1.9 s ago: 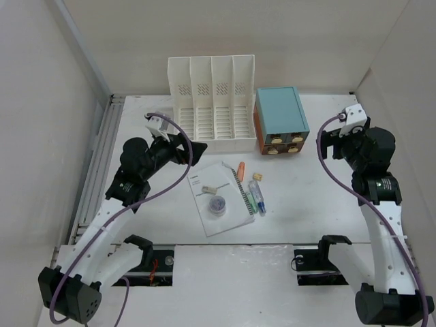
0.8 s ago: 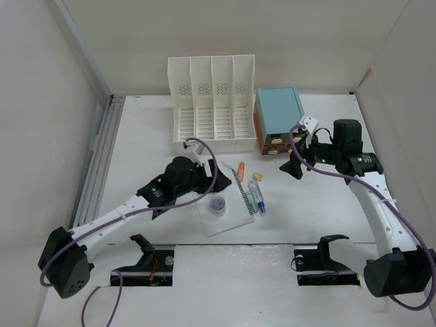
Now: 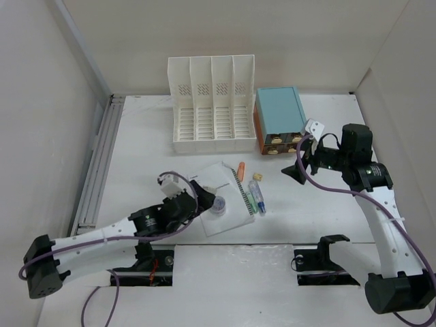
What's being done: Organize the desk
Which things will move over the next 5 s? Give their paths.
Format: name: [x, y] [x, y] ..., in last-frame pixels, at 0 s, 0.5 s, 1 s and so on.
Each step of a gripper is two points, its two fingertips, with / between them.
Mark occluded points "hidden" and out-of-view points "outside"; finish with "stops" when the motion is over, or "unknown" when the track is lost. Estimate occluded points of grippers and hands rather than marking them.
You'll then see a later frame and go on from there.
white spiral notebook: [220, 198] [220, 198] [220, 198] [220, 198] [220, 199] [222, 199] [225, 186] [229, 173] [231, 167] [227, 156] [224, 152]
round paper clip jar: [217, 205] [217, 205] [217, 205] [217, 205] [217, 206] [219, 206] [222, 196] [224, 189] [225, 212] stops
beige eraser: [209, 190] [209, 190] [209, 190] [209, 190] [209, 191] [210, 191] [214, 179] [220, 164] [221, 159] hidden [206, 202]
green highlighter: [252, 202] [252, 202] [252, 202] [252, 202] [252, 202] [253, 201] [259, 197] [263, 193] [265, 191] stops
clear bottle with blue cap: [258, 197] [258, 197] [258, 197] [258, 197] [258, 197] [259, 197] [264, 195] [270, 193] [277, 191] stops
robot's left gripper: [195, 206]/[214, 195] [189, 204]/[206, 191] [193, 205]/[209, 192] [192, 212]/[207, 198] [196, 218]/[212, 204] [198, 218]/[215, 205] [201, 216]/[218, 203] [201, 215]/[218, 202] [204, 212]/[222, 200] [207, 209]/[224, 197] [194, 180]/[209, 169]
robot's right gripper: [281, 169]/[292, 148] [264, 179]/[268, 158] [235, 184]/[238, 169] [224, 178]/[230, 166] [223, 178]/[229, 168] [224, 179]/[224, 179] [229, 161]/[229, 161] [235, 150]/[235, 150] [235, 145]/[235, 145] [227, 140]/[227, 140] [229, 136]/[229, 136]

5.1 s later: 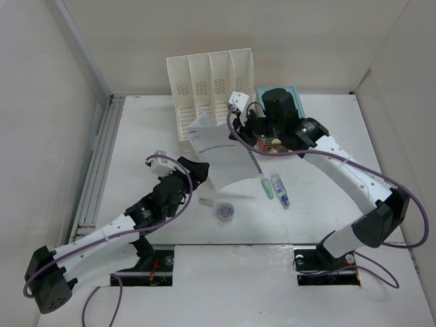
white spiral notebook: [223, 152] [221, 151] [220, 165] [219, 153] [218, 87] [206, 91] [202, 83] [204, 82] [204, 84] [202, 88] [204, 95]
robot's left gripper: [193, 173]/[207, 163] [199, 164]/[212, 161] [215, 164]/[219, 168] [218, 154]/[219, 155] [215, 92]/[217, 91] [208, 104]/[210, 103] [202, 94]/[204, 94] [206, 90]/[208, 90] [204, 98]/[206, 97] [200, 96]/[202, 96] [194, 102]/[211, 99]
robot's right gripper: [229, 135]/[229, 135] [230, 145]/[230, 145] [228, 150]/[228, 150] [232, 144]/[236, 124] [277, 107]/[300, 90] [278, 110]/[300, 96] [277, 111]/[298, 97] [274, 114]/[294, 100] [271, 118]/[289, 104] stops

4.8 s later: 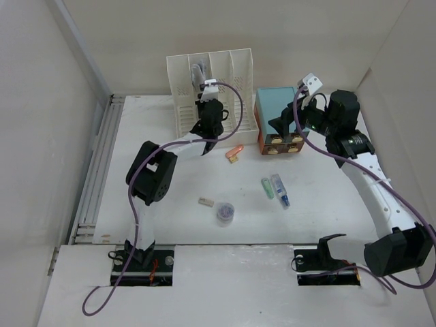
white spiral notebook: [203, 92] [206, 98] [208, 103] stops
clear drawer with gold handle: [275, 137] [275, 137] [275, 137] [275, 137] [275, 137] [275, 137] [275, 137] [276, 141] [278, 147] hidden hidden
robot's left gripper: [201, 99]/[203, 98] [190, 103]/[212, 99] [190, 80]/[192, 79] [188, 162]/[207, 161] [192, 177]/[210, 177] stops
robot's right gripper: [269, 120]/[287, 105] [268, 121]/[285, 106] [279, 114]/[280, 113] [277, 129]/[287, 122] [273, 150]/[285, 147] [269, 148]/[282, 146] [268, 140]/[279, 140] [272, 143]/[280, 142] [270, 159]/[286, 157] [266, 168]/[277, 159] [234, 198]/[232, 177]

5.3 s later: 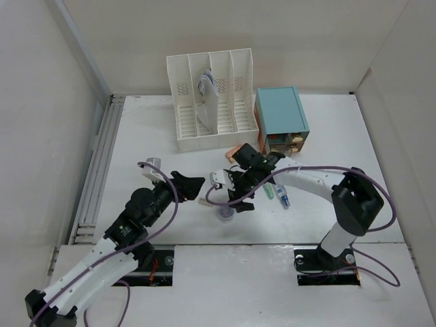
round paper clip jar: [225, 212] hidden hidden hidden hidden hidden hidden [277, 149] hidden hidden hidden
clear drawer with gold handle: [279, 149] [279, 149] [279, 149] [279, 149] [279, 149] [279, 149] [279, 149] [279, 150] [277, 144] [275, 137] [275, 137]
robot's left gripper: [186, 178]/[203, 178] [181, 181]/[198, 179] [171, 184]/[188, 178] [173, 183]/[189, 177] [175, 182]/[191, 176] [175, 182]/[191, 176] [175, 182]/[191, 176] [175, 182]/[191, 176] [175, 181]/[191, 176] [175, 182]/[191, 177] [181, 184]/[196, 180]
robot's right gripper: [236, 212]/[232, 191] [229, 225]/[222, 206] [228, 217]/[224, 203] [255, 152]/[263, 138] [269, 138]/[281, 127] [271, 142]/[283, 133] [268, 146]/[281, 135] [270, 143]/[270, 143] [274, 161]/[274, 161] [279, 144]/[279, 144] [280, 145]/[299, 129]

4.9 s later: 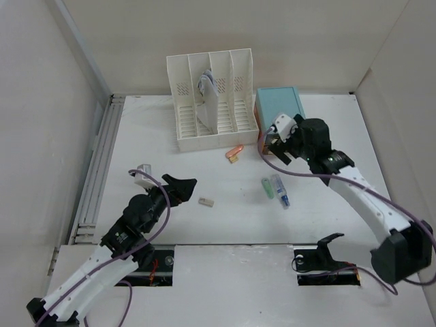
clear drawer with gold handle: hidden [296, 136] [296, 136] [298, 141] [299, 148] [299, 151] stops
robot's left gripper: [180, 184]/[195, 179] [183, 183]/[198, 179] [182, 183]/[197, 179] [182, 183]/[197, 179] [182, 183]/[197, 179] [183, 183]/[198, 179] [184, 183]/[198, 179] [184, 183]/[198, 179] [182, 182]/[192, 179] [159, 182]/[165, 176] [150, 183]/[157, 175]
robot's right gripper: [279, 148]/[295, 130] [289, 144]/[306, 142] [289, 138]/[301, 138] [293, 143]/[302, 143] [295, 160]/[307, 159] [287, 165]/[303, 159] [287, 167]/[300, 160] [276, 167]/[288, 158] [252, 203]/[251, 196] [222, 199]/[221, 187] [207, 209]/[207, 198]

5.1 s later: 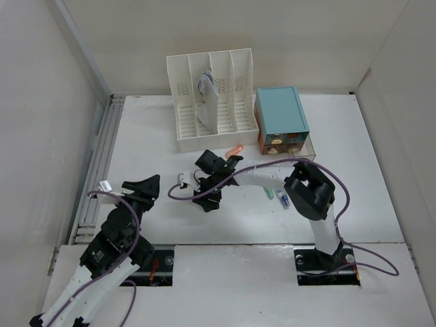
robot's left gripper: [150, 183]/[157, 175] [149, 184]/[156, 176] [149, 183]/[156, 175] [153, 180]/[160, 173] [156, 178]/[163, 172] [156, 178]/[163, 172] [160, 178]/[167, 172] stops
robot's right gripper: [206, 211]/[206, 200] [205, 203]/[205, 201] [227, 165]/[228, 163] [276, 131]/[278, 129] [295, 140]/[297, 138] [294, 146]/[305, 137] [240, 156]/[242, 148] [230, 168]/[239, 158] [229, 164]/[240, 157] [230, 161]/[241, 155] [230, 159]/[236, 156]

